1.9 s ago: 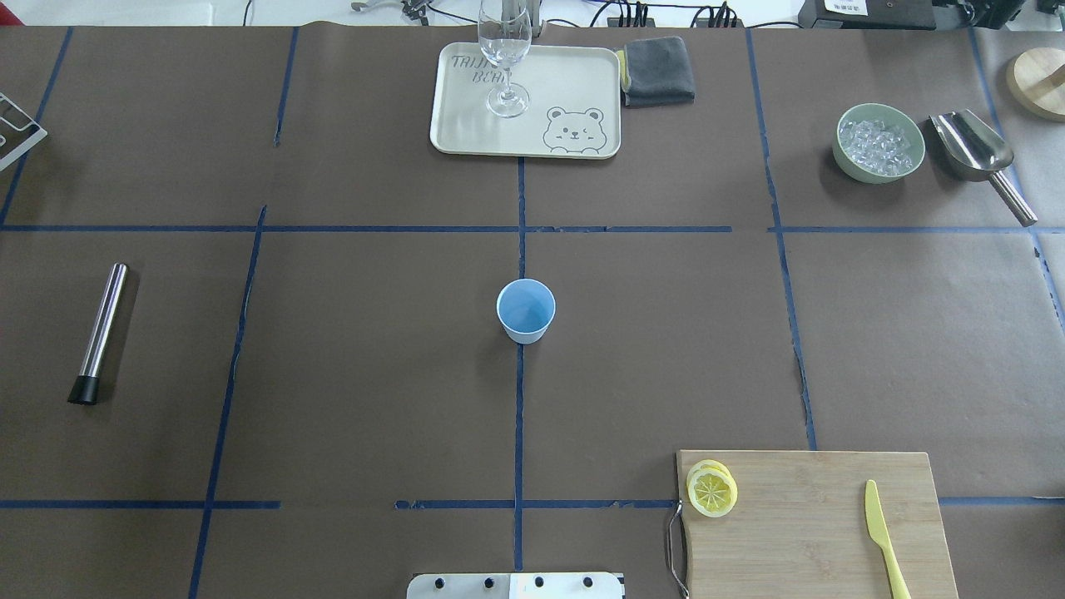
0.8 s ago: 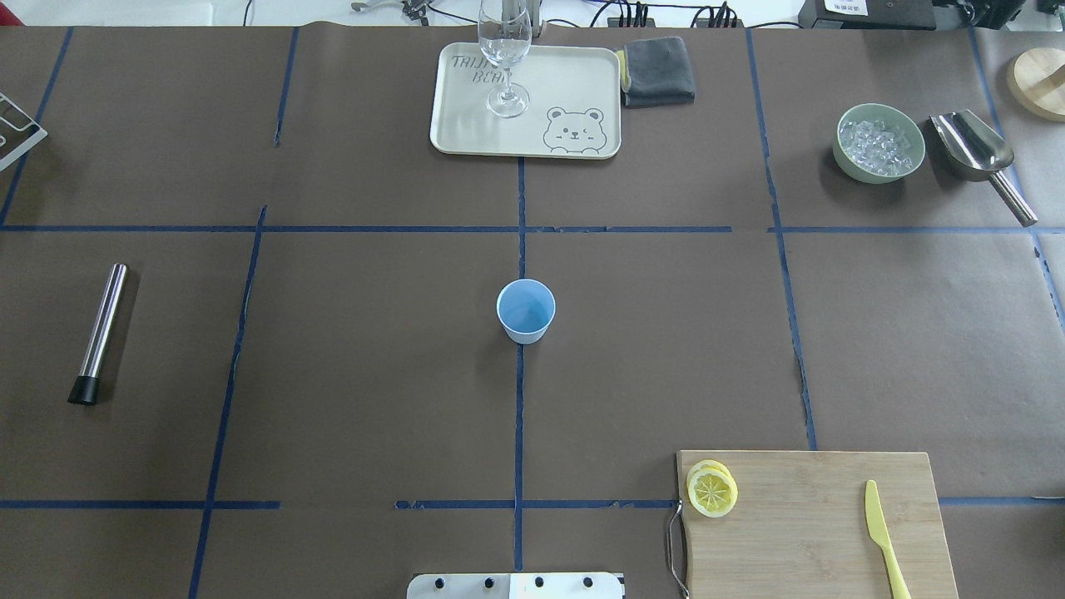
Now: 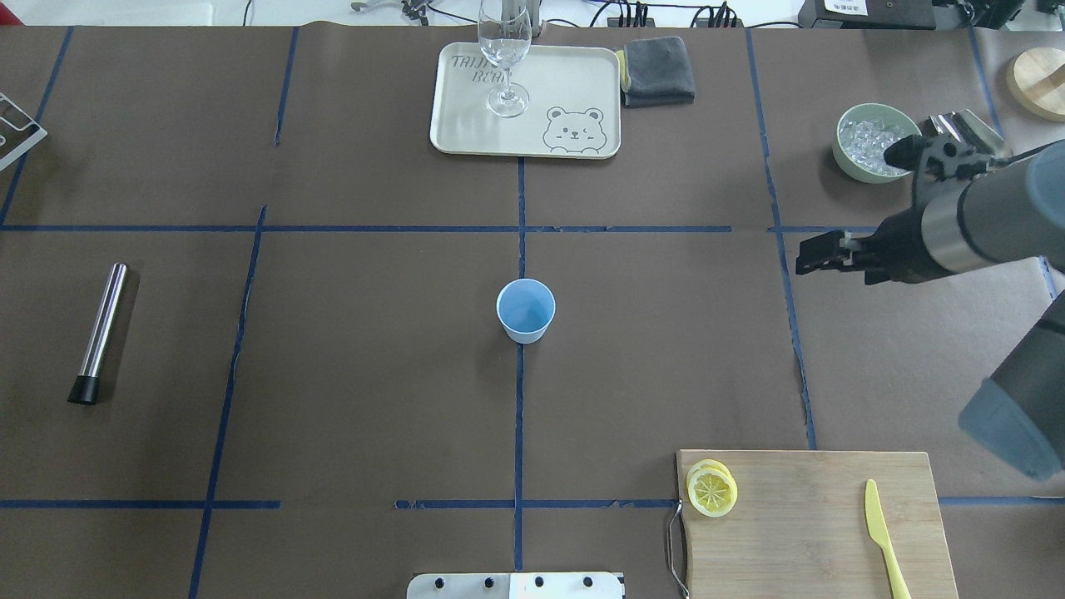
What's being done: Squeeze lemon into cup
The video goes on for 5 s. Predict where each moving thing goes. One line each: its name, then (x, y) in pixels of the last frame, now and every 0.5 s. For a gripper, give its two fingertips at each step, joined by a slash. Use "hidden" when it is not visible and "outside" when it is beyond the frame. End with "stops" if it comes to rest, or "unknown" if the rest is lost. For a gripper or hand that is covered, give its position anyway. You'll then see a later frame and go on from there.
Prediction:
robot's right gripper: (800, 268)/(863, 276) (718, 373)/(783, 380) (694, 439)/(759, 440) (676, 471)/(742, 467) (676, 490)/(742, 484) (680, 494)/(745, 488) (678, 492)/(743, 486) (685, 483)/(750, 477) (676, 484)/(742, 478) (675, 487)/(738, 481) (679, 484)/(733, 479)

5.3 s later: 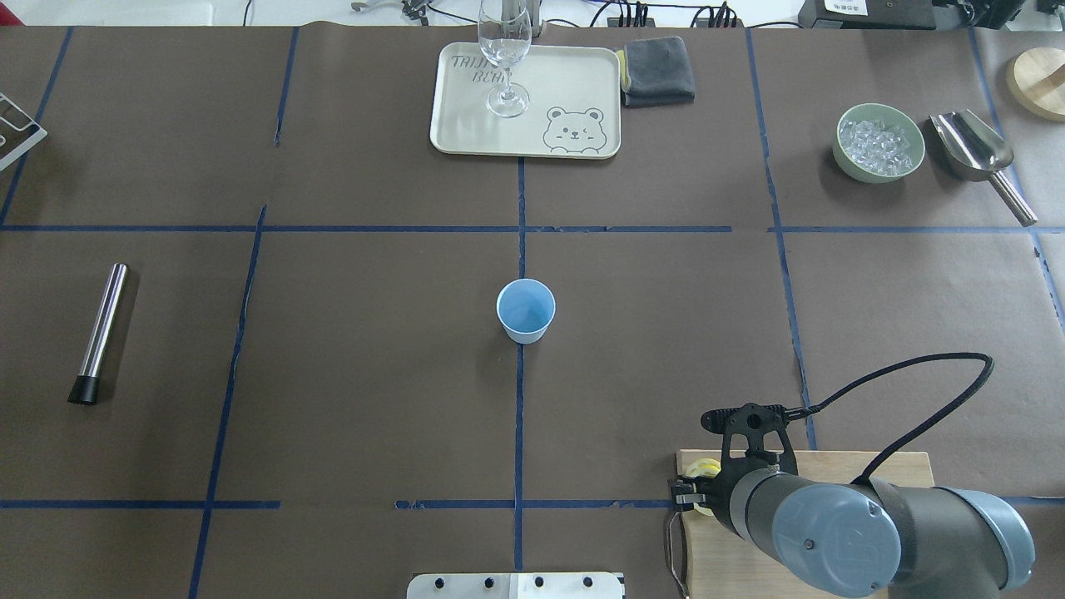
lemon slice: (709, 488) (710, 484) (711, 479) (713, 475) (713, 469) (704, 455) (695, 441) (625, 384) (563, 317) (536, 303) (527, 301)
robot's right gripper: (684, 483)/(727, 479) (686, 481)/(730, 477) (691, 472)/(732, 469) (693, 468)/(730, 465) (709, 463)/(732, 462) (704, 458)/(731, 457) (683, 437)/(711, 437) (613, 371)/(641, 374) (553, 303)/(580, 307) (523, 290)/(553, 294) (504, 287)/(536, 291)

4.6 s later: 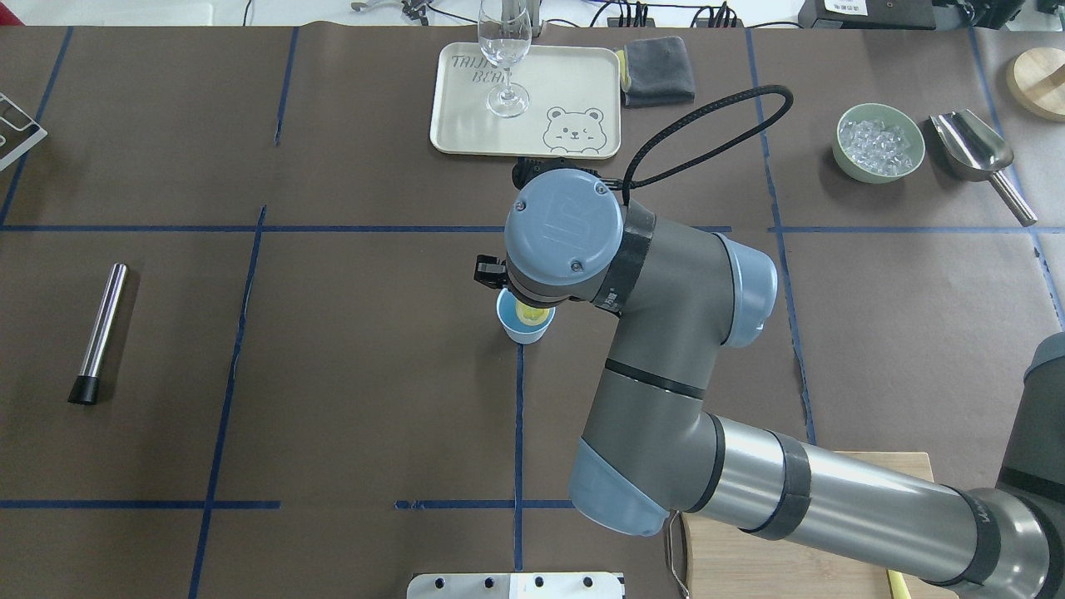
robot's left gripper: outside outside outside outside outside outside outside/(2, 198) (13, 248)/(76, 260) (36, 264)/(93, 276) (55, 278)/(112, 286) (60, 292)/(115, 300)
robot's right gripper: (518, 289)/(549, 293) (504, 287)/(536, 292) (504, 289)/(543, 295) (490, 292)/(555, 301) (531, 267)/(600, 276) (665, 214)/(735, 212) (827, 176)/(896, 167) (919, 171)/(985, 160) (928, 166)/(995, 155) stops

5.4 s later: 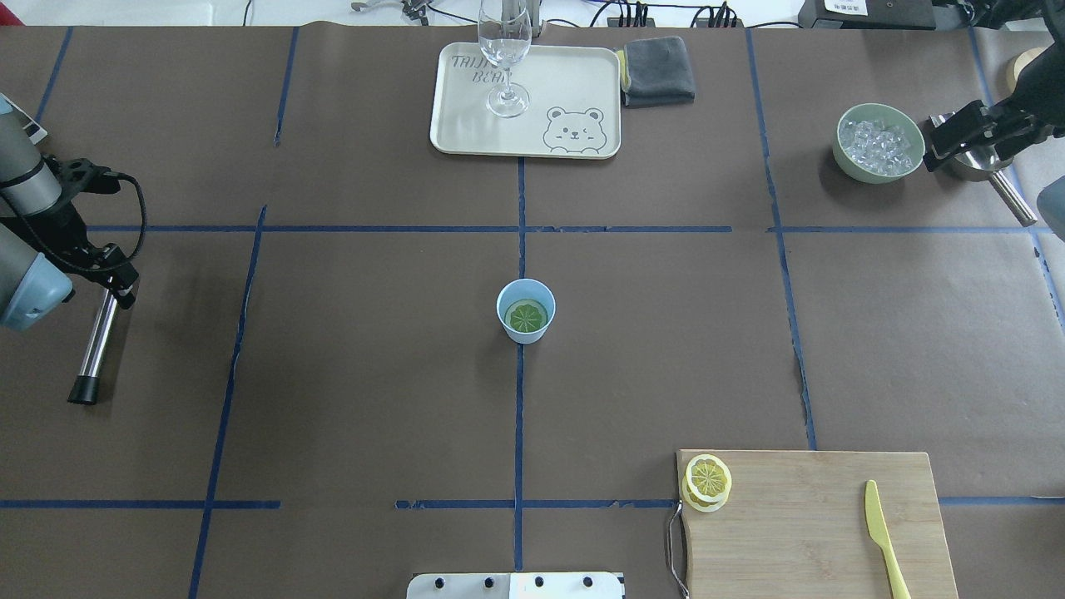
steel muddler with black tip: (100, 334) (100, 334) (100, 334) (101, 335) (102, 330) (107, 263) (147, 168) (227, 94) (311, 106) (405, 145) (465, 206)
robot's left gripper: (70, 297)/(126, 305) (75, 302)/(128, 308) (88, 307)/(122, 311) (92, 310)/(125, 314) (104, 310)/(122, 311) (94, 246)/(113, 250) (138, 113)/(160, 120) (218, 58)/(242, 69) (300, 80)/(323, 91) (397, 125)/(422, 130) (453, 197)/(478, 202)
robot's right gripper: (929, 166)/(996, 155) (929, 165)/(996, 155) (934, 162)/(1000, 152) (934, 162)/(1001, 152) (934, 162)/(1000, 153) (932, 161)/(999, 152) (926, 164)/(991, 157) (924, 163)/(989, 155) (925, 164)/(990, 157) (976, 165)/(1043, 162) outside

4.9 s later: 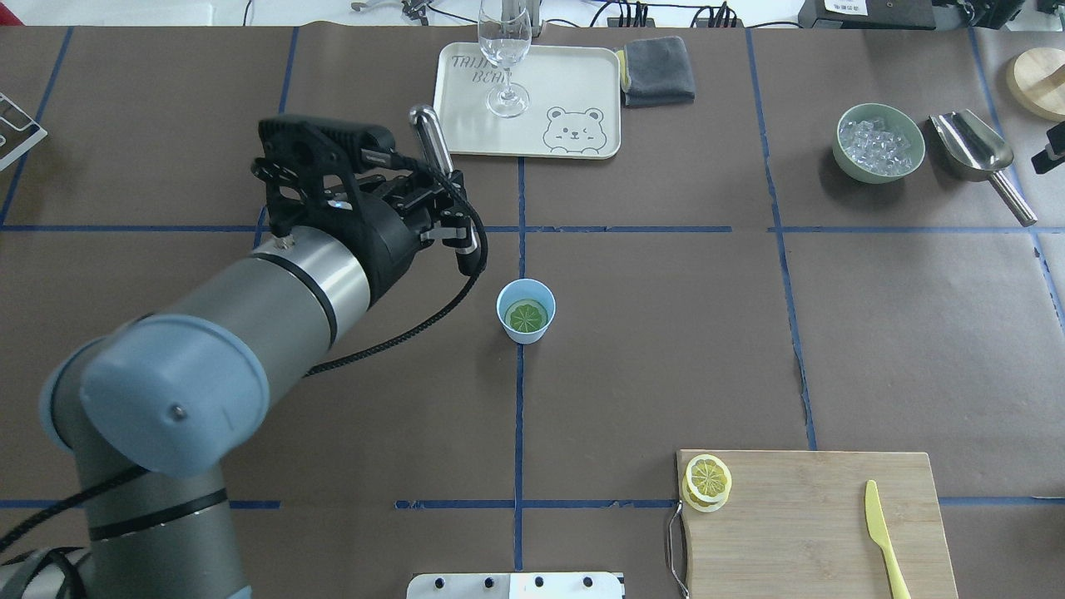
steel muddler with black tip: (448, 190) (499, 238) (513, 246) (523, 258) (526, 270) (531, 261) (519, 234) (430, 230) (299, 243) (205, 266) (169, 303)
robot's left gripper: (436, 176)/(460, 180) (487, 226)/(509, 230) (496, 232)/(518, 237) (510, 245)/(532, 249) (515, 260)/(536, 266) (519, 254)/(540, 260) (519, 216)/(542, 223) (435, 197)/(455, 204) (287, 209)/(305, 214) (192, 250)/(211, 251) (144, 298)/(164, 302)
robot's right gripper: (1043, 168)/outside outside outside outside outside outside outside outside outside stops

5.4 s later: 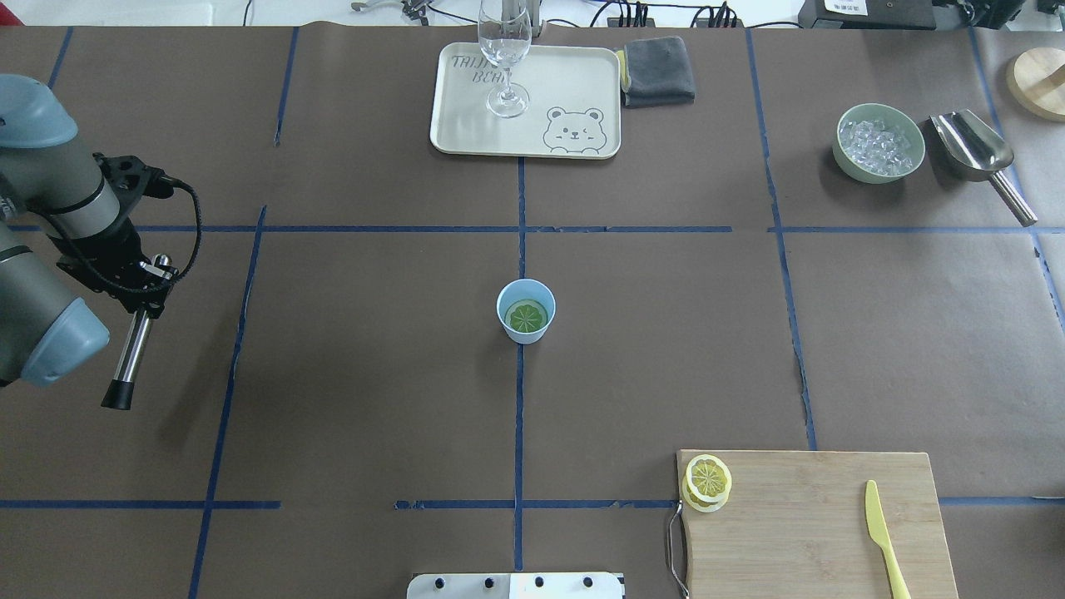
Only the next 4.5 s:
robot's left gripper: (137, 309)/(156, 313) (132, 312)/(152, 313) (130, 303)/(162, 305) (89, 237)/(155, 237) outside/(62, 148) outside outside outside outside outside

